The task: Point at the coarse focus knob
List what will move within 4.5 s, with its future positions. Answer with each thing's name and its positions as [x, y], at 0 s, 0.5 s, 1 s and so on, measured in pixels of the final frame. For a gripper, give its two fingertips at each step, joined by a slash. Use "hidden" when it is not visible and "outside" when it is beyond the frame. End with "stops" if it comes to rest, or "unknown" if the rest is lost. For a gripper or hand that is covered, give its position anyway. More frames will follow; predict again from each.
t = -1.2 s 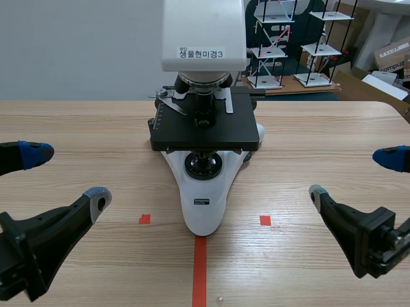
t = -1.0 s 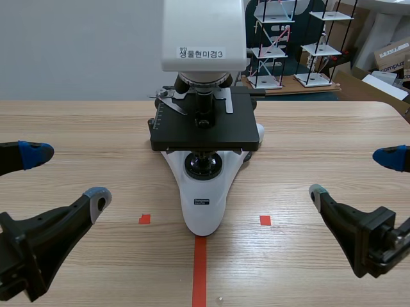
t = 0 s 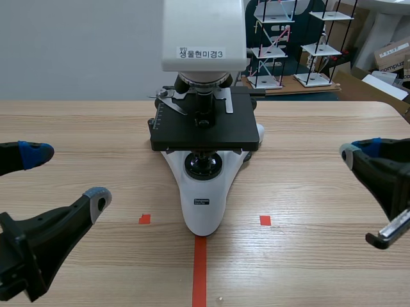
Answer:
robot's right gripper: [357, 149]/[361, 147] [388, 63]/[389, 62] [351, 23]/[351, 22] [310, 21]/[310, 21] [271, 38]/[271, 37] stops

